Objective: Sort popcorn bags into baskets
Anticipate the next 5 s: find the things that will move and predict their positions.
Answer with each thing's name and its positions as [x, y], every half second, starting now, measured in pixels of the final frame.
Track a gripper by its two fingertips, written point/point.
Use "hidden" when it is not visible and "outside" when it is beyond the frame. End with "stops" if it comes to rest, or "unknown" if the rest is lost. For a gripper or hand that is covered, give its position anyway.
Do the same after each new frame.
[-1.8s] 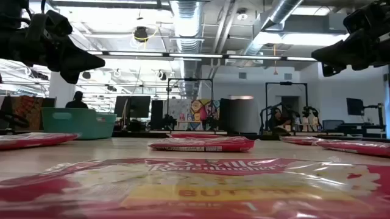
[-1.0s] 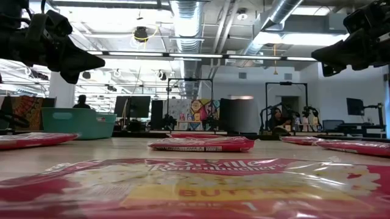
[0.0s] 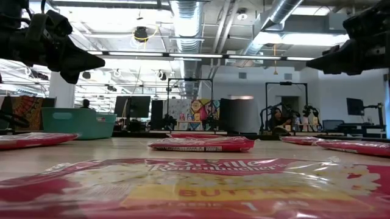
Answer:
robot's left gripper: [104, 63]/[104, 63] [104, 63]/[104, 63] [102, 53]/[102, 53] [102, 54]/[102, 54] [105, 55]/[105, 55] [105, 55]/[105, 54] [103, 61]/[105, 58] [104, 57]/[107, 55] [110, 64]/[113, 60] [114, 74]/[118, 70] [126, 68]/[131, 64]
robot's right gripper: [310, 62]/[307, 63] [320, 49]/[316, 53] [331, 29]/[326, 34] [327, 14]/[322, 18] [327, 9]/[322, 14] [302, 24]/[301, 28] [289, 47]/[290, 50] [287, 44]/[287, 47] [271, 51]/[272, 53] [265, 54]/[271, 62] [264, 52]/[269, 60]

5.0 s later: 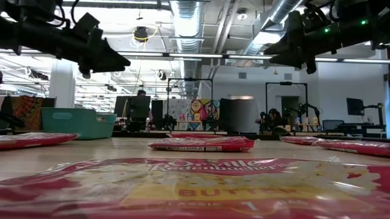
robot's left gripper: [126, 68]/[131, 64] [141, 77]/[148, 75] [160, 91]/[167, 88] [180, 110]/[190, 108] [176, 131]/[182, 133] [174, 133]/[178, 136] [173, 141]/[173, 141] [184, 123]/[184, 123] [191, 117]/[191, 117] [199, 112]/[199, 112] [201, 88]/[201, 88]
robot's right gripper: [264, 52]/[269, 60] [264, 52]/[269, 60] [264, 52]/[269, 60] [264, 49]/[268, 58] [265, 53]/[269, 62] [265, 53]/[269, 62] [266, 54]/[269, 62] [267, 60]/[270, 67] [268, 61]/[270, 67] [264, 87]/[270, 94] [246, 109]/[260, 122]

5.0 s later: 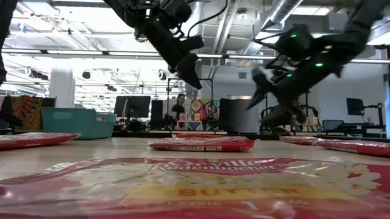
red popcorn bag: [200, 136] [200, 136] [199, 136] [204, 126] [210, 116] [209, 107] [204, 98] [204, 99] [200, 97] [193, 83] [192, 74]
robot's left gripper: [201, 88]/[201, 88] [185, 103]/[185, 103] [159, 111]/[164, 113] [154, 117]/[160, 118] [158, 113]/[163, 115] [198, 69]/[196, 70] [206, 63]/[202, 63] [204, 78]/[203, 78] [190, 83]/[190, 83] [177, 64]/[177, 64] [177, 59]/[177, 59]
robot's right gripper: [246, 109]/[260, 122] [224, 130]/[238, 137] [219, 136]/[229, 140] [219, 138]/[219, 138] [225, 97]/[226, 97] [226, 74]/[226, 74] [220, 66]/[220, 65] [217, 61]/[216, 60] [229, 68]/[233, 65] [224, 71]/[231, 78] [201, 62]/[207, 70]

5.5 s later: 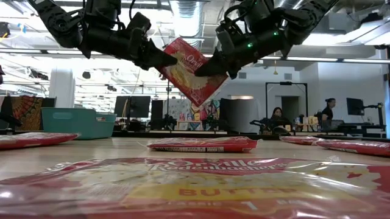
red popcorn bag: [194, 72] [200, 81] [206, 79] [205, 78] [204, 78] [204, 77] [165, 82] [110, 83] [82, 102] [73, 111] [72, 117]
robot's left gripper: [177, 62]/[177, 61] [176, 72]/[177, 69] [180, 62]/[178, 59] [178, 62]/[177, 60] [190, 62]/[189, 54] [196, 61]/[196, 61] [158, 69]/[158, 69] [104, 67]/[104, 67] [79, 83]/[79, 83] [69, 91]/[69, 91] [70, 99]/[71, 99]
robot's right gripper: [196, 74]/[197, 75] [207, 80]/[207, 80] [214, 78]/[214, 78] [216, 79]/[215, 79] [213, 77]/[213, 77] [213, 77]/[213, 78] [216, 80]/[221, 81] [212, 76]/[215, 77] stops

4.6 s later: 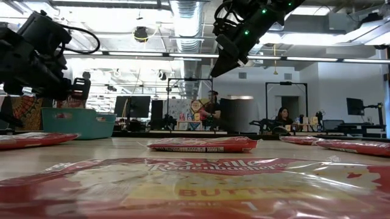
red popcorn bag: [71, 113] [72, 118] [71, 123] stops
red popcorn bag: [203, 144] [203, 144] [203, 144] [203, 144] [203, 144] [203, 144] [203, 144] [196, 141] [193, 128] [195, 106] [191, 94]
robot's left gripper: [68, 92]/[69, 92] [69, 99]/[71, 99] [71, 88]/[77, 90] [99, 82]/[104, 82] [138, 89]/[139, 87] [149, 82]/[151, 78] [138, 95]/[143, 94] [137, 98]/[142, 97] [144, 94]/[147, 90] [149, 84]/[149, 76] [155, 88]/[155, 76]
robot's right gripper: [212, 75]/[214, 76] [212, 75]/[214, 76] [213, 76]/[215, 77] [215, 86]/[218, 87] [211, 93]/[214, 101] [208, 93]/[214, 102] [193, 111]/[200, 118] [198, 148]/[202, 151] [203, 134]/[204, 134] [194, 88]/[194, 88] [190, 80]/[191, 79]

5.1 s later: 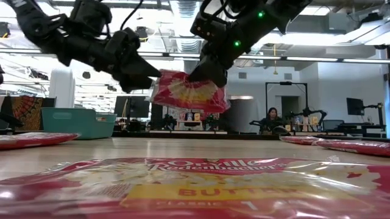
red popcorn bag: [190, 92] [178, 89] [167, 86] [142, 89] [99, 100] [72, 108] [69, 111] [66, 114] stops
robot's left gripper: [161, 86]/[161, 75] [173, 83]/[173, 81] [171, 85]/[172, 85] [120, 71]/[120, 71] [78, 84]/[78, 84] [65, 94]/[65, 94] [60, 104]/[61, 104] [58, 101]/[63, 102] [57, 87]/[67, 90] [57, 83]/[68, 86] [57, 73]/[67, 77]
robot's right gripper: [190, 79]/[190, 79] [191, 80]/[191, 80] [193, 78]/[195, 74] [199, 84]/[208, 76] [204, 89]/[211, 82] [203, 93]/[210, 88] [204, 94]/[210, 89] [205, 95]/[211, 90] [206, 98]/[212, 92] [208, 99]/[214, 93] [211, 101]/[217, 95]

